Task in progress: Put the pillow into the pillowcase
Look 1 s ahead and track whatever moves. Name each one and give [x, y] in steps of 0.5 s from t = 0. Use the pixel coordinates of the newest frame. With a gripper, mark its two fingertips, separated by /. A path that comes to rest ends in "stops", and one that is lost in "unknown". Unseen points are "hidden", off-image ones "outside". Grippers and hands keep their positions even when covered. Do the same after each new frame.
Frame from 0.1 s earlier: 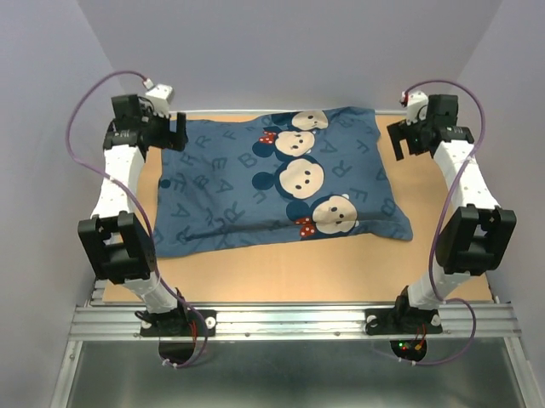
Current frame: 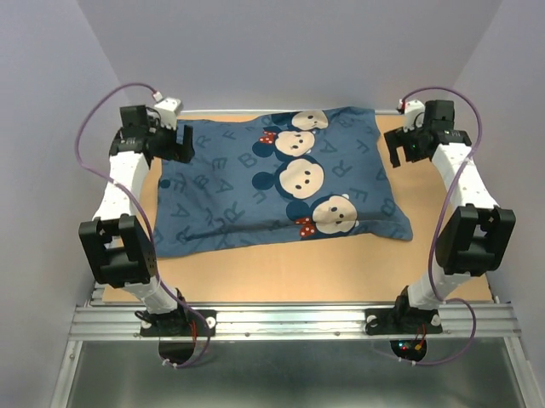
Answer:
blue Mickey Mouse pillow: [276, 181] [283, 180] [289, 180]
robot's left gripper: [170, 146]/[195, 153] [213, 184]/[234, 193] [212, 170]/[234, 178]
robot's right gripper: [393, 160]/[421, 151] [369, 201]/[392, 198] [378, 206]/[403, 202]

